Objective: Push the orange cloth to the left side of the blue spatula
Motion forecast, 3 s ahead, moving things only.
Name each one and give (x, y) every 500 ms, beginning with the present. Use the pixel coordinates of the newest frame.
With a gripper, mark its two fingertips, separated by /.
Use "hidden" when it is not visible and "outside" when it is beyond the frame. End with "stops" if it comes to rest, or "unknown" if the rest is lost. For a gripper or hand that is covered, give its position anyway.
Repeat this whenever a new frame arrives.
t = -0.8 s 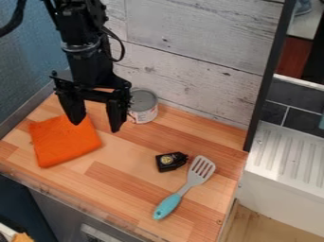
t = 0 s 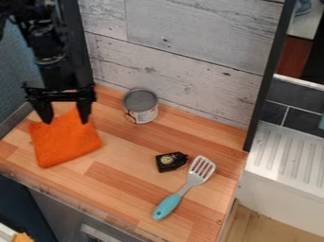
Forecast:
orange cloth: (64, 138) (64, 138) (65, 138) (74, 143) (99, 160) (115, 178) (124, 189)
black robot gripper: (48, 124)/(85, 124) (47, 133)/(81, 130) (48, 140)/(80, 136) (57, 144)/(89, 142) (83, 157)/(114, 161) (97, 174)/(130, 182) (106, 184)/(139, 195)

